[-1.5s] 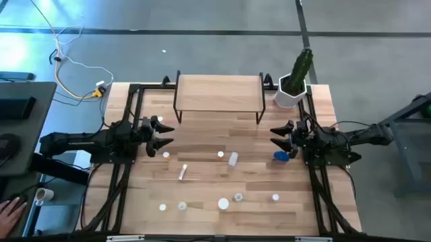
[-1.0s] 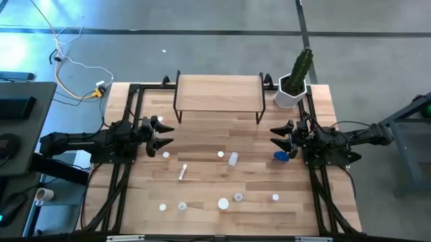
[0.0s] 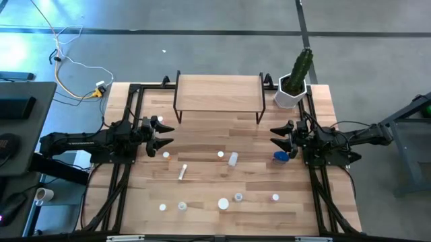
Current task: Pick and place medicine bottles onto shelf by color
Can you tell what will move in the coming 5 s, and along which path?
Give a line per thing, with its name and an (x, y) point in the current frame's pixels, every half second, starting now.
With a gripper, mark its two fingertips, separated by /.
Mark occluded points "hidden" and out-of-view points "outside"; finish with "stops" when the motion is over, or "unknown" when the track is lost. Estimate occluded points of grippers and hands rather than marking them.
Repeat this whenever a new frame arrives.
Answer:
robot's right gripper: (270, 138)/(270, 130) (270, 138)/(270, 130) (270, 138)/(270, 130) (270, 139)/(269, 131) (270, 146)/(268, 137) (275, 143)/(278, 132) (275, 143)/(280, 133) (282, 155)/(288, 144) (281, 159)/(287, 147) (279, 162)/(286, 150) (281, 163)/(286, 156)

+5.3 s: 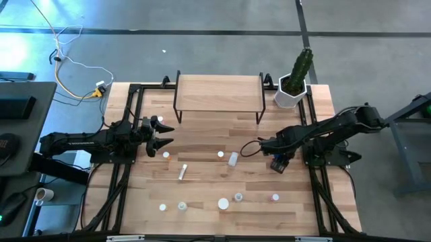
jar with blue lid: (280, 158) (271, 143) (261, 127) (254, 107) (250, 82) (246, 79) (245, 82) (243, 85) stops
robot's left gripper: (175, 130)/(174, 140) (175, 129)/(174, 138) (174, 126)/(175, 134) stops
robot's right gripper: (282, 163)/(286, 157) (273, 161)/(278, 156) (262, 141)/(267, 137) (256, 110)/(261, 105) (253, 86)/(257, 80) (251, 85)/(254, 79) (250, 87)/(252, 80) (247, 90)/(249, 84) (247, 91)/(249, 83) (246, 88)/(249, 79) (246, 83)/(250, 74)

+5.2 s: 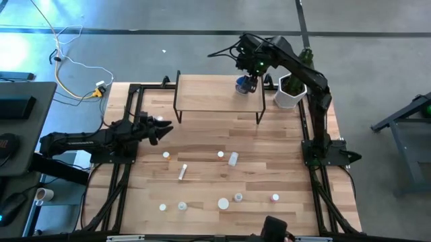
yellow bottle with white cap: (167, 157) (167, 157) (167, 157) (167, 157) (167, 157) (167, 157) hidden hidden hidden hidden (182, 119)
robot's left gripper: (172, 122)/(174, 127) (166, 118)/(166, 126) (168, 127)/(168, 138) (168, 139)/(168, 150) (169, 148)/(168, 160) (168, 149)/(168, 161) (166, 149)/(167, 160) (166, 152)/(167, 158) (166, 155)/(166, 160) (170, 155)/(170, 160) (177, 131)/(178, 136)
robot's right gripper: (247, 82)/(251, 73) (255, 71)/(260, 61) (268, 62)/(276, 52) stops

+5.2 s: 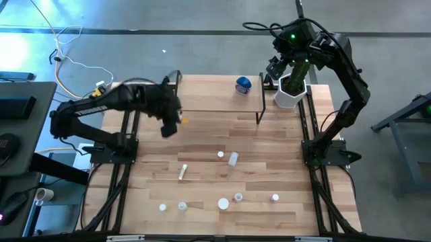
yellow bottle with white cap: (182, 119) (179, 80) (184, 67) hidden hidden hidden hidden hidden (187, 86) stops
robot's left gripper: (179, 115)/(181, 120) (173, 75)/(177, 80) (182, 69)/(185, 73) (184, 82)/(187, 86) (184, 84)/(187, 87) (183, 83)/(188, 88) (184, 79)/(189, 86) (179, 77)/(184, 84) (181, 94)/(185, 102) (184, 114)/(185, 123) (181, 124)/(181, 132)
robot's right gripper: (270, 61)/(278, 52) (270, 61)/(278, 52) (270, 61)/(278, 52) (270, 61)/(278, 52) (270, 61)/(278, 52) (270, 61)/(278, 52) (270, 61)/(278, 52) (270, 61)/(278, 52) (264, 67)/(272, 60) (260, 89)/(267, 81) (248, 122)/(254, 114)

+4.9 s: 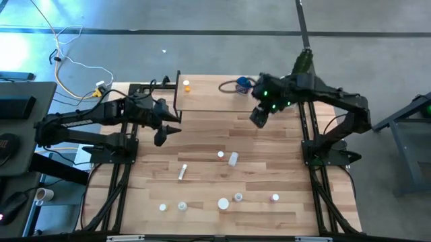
orange bottle with white cap: (221, 156) (221, 156) (221, 156) (221, 156) (221, 156) (221, 156) (220, 155) (218, 154) (217, 127) (216, 100) hidden
robot's left gripper: (181, 123)/(181, 131) (180, 131)/(179, 140) (179, 132)/(179, 140) (179, 132)/(179, 140) (179, 131)/(179, 139) (179, 131)/(179, 140) (179, 132)/(178, 140) (179, 131)/(178, 139) (179, 129)/(179, 137) (178, 126)/(179, 134) (178, 124)/(180, 132)
robot's right gripper: (252, 116)/(258, 108) (230, 141)/(235, 133) (224, 150)/(229, 141) (219, 155)/(223, 146) (216, 156)/(221, 148) (217, 155)/(220, 149) (217, 155)/(220, 151) (215, 154)/(217, 150) (211, 135)/(213, 131) (210, 101)/(213, 97) (219, 77)/(221, 74)

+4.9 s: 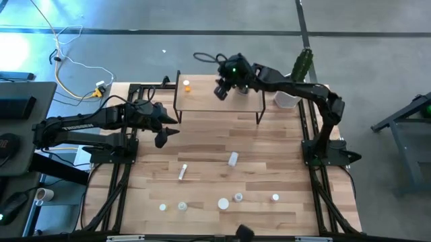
orange bottle with white cap: hidden (222, 79) (220, 87) hidden hidden (220, 91) stops
robot's left gripper: (178, 124)/(179, 132) (178, 123)/(180, 130) (178, 123)/(180, 130) (178, 123)/(180, 131) (172, 121)/(176, 130) (154, 119)/(160, 127) (152, 114)/(160, 119) (152, 115)/(160, 119) (156, 116)/(164, 121) (158, 117)/(165, 121) (160, 118)/(164, 121)
robot's right gripper: (216, 80)/(219, 76) (219, 80)/(221, 77) (217, 91)/(219, 87) (216, 91)/(220, 86) (214, 88)/(219, 82) (211, 76)/(216, 68) stops

